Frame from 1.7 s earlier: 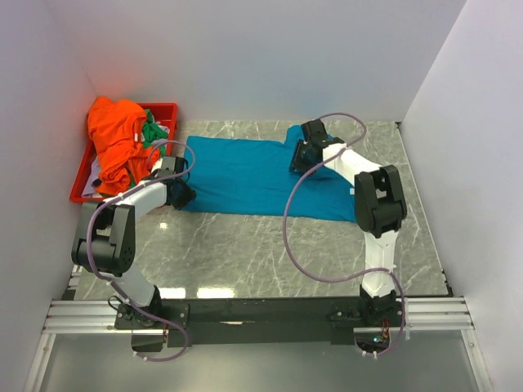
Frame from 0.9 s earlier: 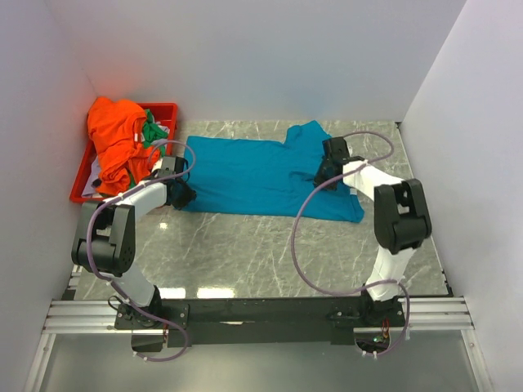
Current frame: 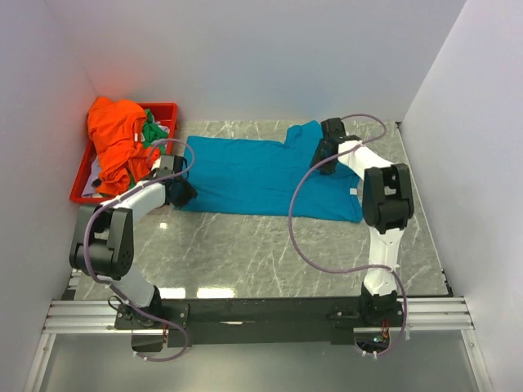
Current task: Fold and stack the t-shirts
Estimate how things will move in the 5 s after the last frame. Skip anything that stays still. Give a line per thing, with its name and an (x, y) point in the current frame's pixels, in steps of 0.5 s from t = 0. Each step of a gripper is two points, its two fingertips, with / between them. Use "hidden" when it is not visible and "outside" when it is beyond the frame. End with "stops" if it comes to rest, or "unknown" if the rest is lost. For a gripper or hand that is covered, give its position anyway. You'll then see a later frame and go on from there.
teal t-shirt: (273, 176) (273, 176) (273, 177) (275, 185) (275, 202) (278, 208) stops
robot's left gripper: (188, 202)/(195, 196) (195, 193)/(202, 187) (194, 202)/(200, 197) (196, 211)/(201, 206) (192, 238)/(197, 233) (182, 244)/(188, 237) (189, 173)/(199, 166) (185, 160)/(194, 156) (189, 165)/(195, 163) stops
robot's right gripper: (313, 170)/(321, 173) (335, 194)/(342, 200) (339, 205)/(345, 212) (351, 210)/(355, 218) (355, 225)/(359, 232) (360, 242)/(365, 251) (344, 169)/(351, 175) (326, 135)/(333, 138) (322, 132)/(328, 135) (318, 137)/(325, 141) (312, 142)/(319, 148)

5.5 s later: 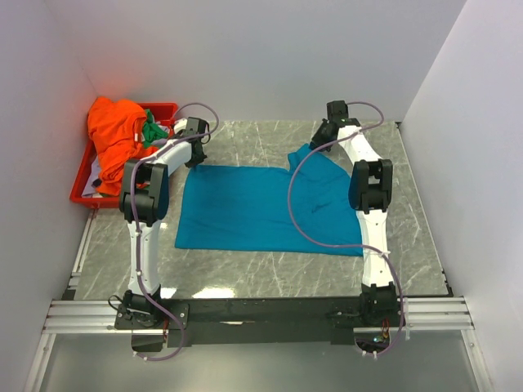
teal t-shirt: (278, 208) (278, 208) (278, 208) (278, 208) (278, 208) (278, 208) (278, 208) (277, 210) (276, 213) (276, 218) (277, 222)
robot's left gripper: (194, 165)/(195, 164) (194, 165)/(196, 164) (194, 165)/(196, 164) (195, 164)/(196, 164) (196, 164)/(197, 164) (197, 164)/(197, 164) (195, 164)/(196, 164) (193, 164)/(193, 164) (189, 167)/(189, 166) (188, 182)/(189, 182) (185, 190)/(186, 190)
robot's right gripper: (309, 148)/(311, 149) (310, 150)/(314, 152) (311, 153)/(319, 154) (309, 154)/(320, 155) (313, 158)/(313, 158) (317, 158)/(317, 158) (327, 145)/(327, 145) (333, 161)/(333, 161) (347, 171)/(347, 171) (352, 195)/(352, 195) (355, 201)/(355, 201)

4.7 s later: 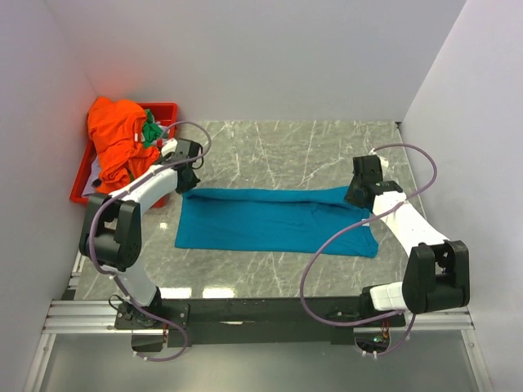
robot's left gripper: (187, 187)/(187, 187) (185, 192)/(185, 192) (180, 201)/(186, 198) (193, 191)/(199, 187) (197, 198)/(201, 196) (196, 202)/(201, 200) stops
robot's right gripper: (353, 200)/(353, 200) (355, 206)/(355, 206) (350, 217)/(354, 219) (340, 202)/(348, 206) (316, 191)/(326, 195) (310, 197)/(316, 199) (314, 201)/(314, 201) (310, 193)/(319, 195) (309, 199)/(312, 199) (314, 195)/(314, 195) (315, 211)/(315, 211)

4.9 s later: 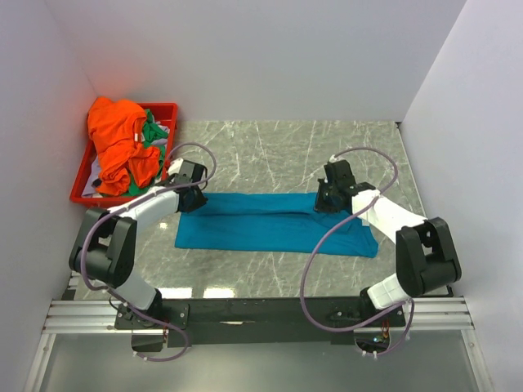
robot's left gripper: (196, 206)/(200, 203) (193, 210)/(198, 207) (210, 209)/(218, 205) (273, 220)/(289, 222) (298, 227)/(315, 231) (301, 229)/(307, 230) (302, 229)/(302, 229) (301, 225)/(301, 225) (296, 228)/(296, 228) (291, 228)/(295, 228) (275, 219)/(283, 219)
robot's right gripper: (315, 209)/(315, 209) (310, 223)/(313, 224) (327, 210)/(336, 214) (348, 211)/(357, 217) (348, 213)/(355, 220) (345, 225)/(346, 226) (347, 224)/(347, 224) (347, 227)/(347, 227) (340, 229)/(340, 229) (335, 234)/(338, 237) (335, 232)/(340, 236)

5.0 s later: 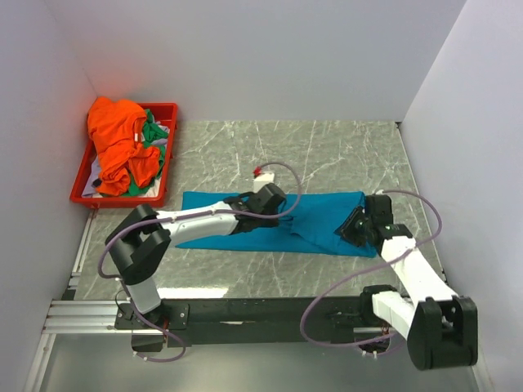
teal t-shirt: (278, 223) (276, 221) (274, 220) (277, 228) (284, 239) (284, 239) (284, 239) (284, 238) (270, 219) (259, 204) (258, 203)
robot's left gripper: (269, 218)/(276, 219) (244, 230)/(248, 230) (245, 235)/(248, 235) (279, 257)/(281, 257) (293, 261)/(303, 261) (273, 187)/(289, 185) (270, 179)/(285, 182) (281, 172)/(285, 172) (255, 155)/(255, 155) (225, 148)/(236, 142) (212, 179)/(223, 172)
robot's right gripper: (336, 232)/(341, 236) (338, 222)/(343, 226) (331, 205)/(335, 207) (317, 184)/(321, 185) (305, 173)/(312, 174) (331, 160)/(340, 164) (329, 190)/(338, 195) (328, 190)/(332, 192) (321, 168)/(332, 173) (308, 183)/(320, 187) (296, 217)/(306, 220)

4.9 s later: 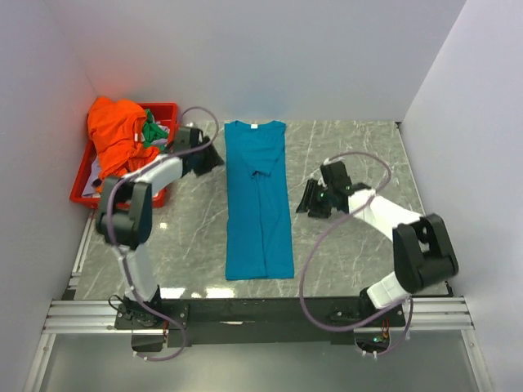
teal t-shirt: (258, 203) (258, 203) (258, 203) (258, 204) (258, 207) (257, 212) (257, 212) (258, 212) (257, 225) (255, 203) (254, 196)
robot's left gripper: (212, 170)/(224, 163) (220, 248)/(230, 245) (225, 269)/(233, 267) (234, 274)/(235, 273) (231, 279)/(232, 279) (228, 288)/(234, 286) (226, 288)/(233, 285) (233, 289)/(234, 289) (236, 306)/(236, 306) (232, 261)/(232, 261) (229, 217)/(229, 217)
robot's right gripper: (298, 211)/(308, 214) (291, 257)/(300, 259) (286, 268)/(295, 268) (289, 270)/(292, 270) (295, 272)/(295, 272) (296, 279)/(296, 279) (297, 278)/(297, 278) (298, 280)/(298, 280) (297, 286)/(297, 286) (292, 249)/(292, 249) (286, 207)/(286, 207)

